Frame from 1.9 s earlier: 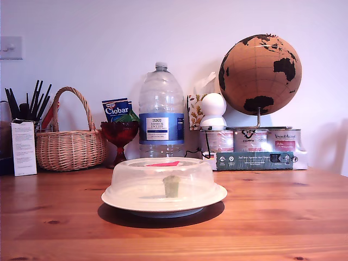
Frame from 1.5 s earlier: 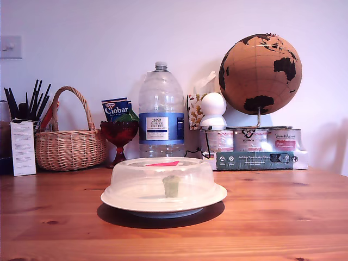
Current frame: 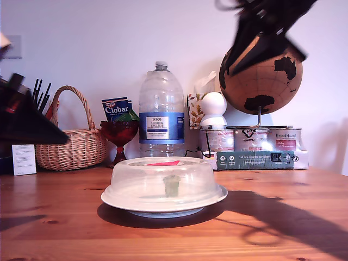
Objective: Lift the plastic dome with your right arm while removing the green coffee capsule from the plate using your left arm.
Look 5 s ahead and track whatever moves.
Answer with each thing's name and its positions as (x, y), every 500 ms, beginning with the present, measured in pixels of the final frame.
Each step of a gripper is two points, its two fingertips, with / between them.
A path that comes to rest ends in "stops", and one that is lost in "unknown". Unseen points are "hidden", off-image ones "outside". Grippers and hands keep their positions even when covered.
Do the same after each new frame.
clear plastic dome with red handle: (163, 184) (163, 184) (163, 184) (163, 184) (163, 184) (163, 184) (162, 184) (159, 184) (156, 183) (153, 183) (149, 183)
white plate: (164, 197) (164, 197) (164, 197) (164, 197) (164, 197) (164, 197) (164, 197) (163, 197) (159, 196) (157, 196) (152, 196)
green coffee capsule: (172, 186) (172, 186) (172, 186) (172, 186) (172, 186) (172, 186) (171, 186) (170, 185) (167, 185) (164, 185) (160, 185)
left gripper: (67, 140)/(68, 138) (87, 145)/(88, 143) (107, 151)/(107, 148) (116, 154)/(117, 152) (131, 156)/(133, 154) (137, 160)/(138, 158) (138, 161)/(139, 158) (139, 162)/(140, 159) stops
right gripper: (225, 69)/(231, 74) (208, 92)/(220, 100) (191, 115)/(208, 125) (181, 123)/(198, 132) (174, 125)/(191, 134) (168, 144)/(186, 153) (163, 153)/(181, 161) (151, 148)/(168, 158) (146, 145)/(164, 154) (146, 147)/(162, 156) (144, 156)/(154, 161)

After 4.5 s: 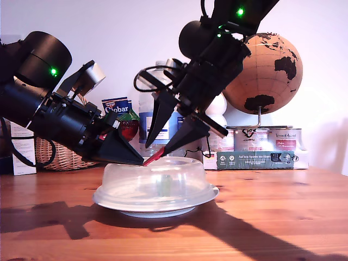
clear plastic dome with red handle: (153, 183) (149, 183) (147, 182) (147, 182) (147, 182) (147, 182) (147, 181) (143, 171) (142, 157) (154, 157) (168, 154)
white plate: (157, 196) (152, 196) (150, 196) stops
green coffee capsule: (164, 185) (160, 185) (157, 185) stops
left gripper: (142, 163)/(143, 160) (141, 163)/(142, 161) (140, 163)/(142, 161) (141, 163)/(142, 160) (141, 163)/(142, 160) (141, 163)/(142, 160) (143, 163)/(144, 160) (144, 151)/(145, 148) (136, 134)/(137, 132) (118, 141)/(119, 139) (114, 152)/(115, 149)
right gripper: (146, 147)/(162, 156) (144, 156)/(154, 161) (142, 158)/(151, 162) (140, 155)/(151, 159) (140, 151)/(151, 156) (141, 152)/(147, 154) (140, 151)/(146, 154) (138, 140)/(145, 143) (141, 125)/(147, 127) (152, 127)/(158, 129) (164, 127)/(170, 128)

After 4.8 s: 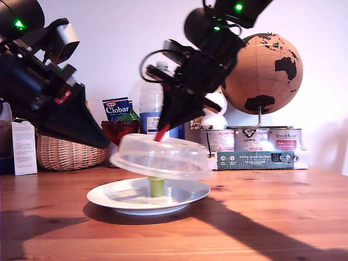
clear plastic dome with red handle: (162, 157) (177, 150) (193, 144) (206, 138) (206, 138) (206, 138) (206, 138) (196, 138) (175, 138) (154, 142) (137, 150)
green coffee capsule: (157, 185) (157, 185) (157, 185) (157, 185) (157, 183) (158, 181) (127, 176) (83, 173) (65, 183) (63, 184) (60, 184)
left gripper: (107, 146)/(109, 143) (123, 162)/(124, 159) (140, 178)/(139, 175) (154, 191)/(152, 187) (161, 187)/(158, 183) (168, 183)/(164, 178) (138, 175)/(134, 171) (95, 172)/(92, 170) (78, 182)/(75, 178) (75, 182)/(72, 179) (72, 183)/(70, 179)
right gripper: (158, 129)/(164, 130) (173, 123)/(179, 125) (187, 118)/(193, 120) (199, 114)/(205, 115) (199, 114)/(205, 115) (199, 114)/(205, 115) (199, 114)/(205, 115) (190, 113)/(196, 115) (171, 111)/(178, 114) (149, 113)/(156, 116) (132, 119)/(139, 123)

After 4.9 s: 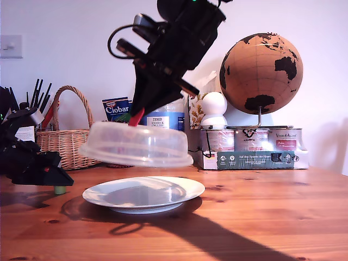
clear plastic dome with red handle: (136, 145) (142, 170) (144, 180) stops
left gripper: (72, 183)/(70, 179) (72, 183)/(70, 179) (74, 181)/(71, 178) (77, 179)/(71, 175) (80, 171)/(74, 167) (87, 142)/(83, 138) (93, 112)/(92, 109) (94, 85)/(94, 83) (103, 59)/(104, 56) (114, 34)/(115, 31) (101, 13)/(103, 9)
right gripper: (131, 115)/(138, 118) (134, 138)/(141, 141) (133, 144)/(142, 147) (131, 137)/(143, 141) (131, 130)/(144, 135) (141, 120)/(150, 123) (151, 110)/(156, 112) (162, 70)/(165, 72) (176, 41)/(179, 43) (207, 23)/(211, 27) outside

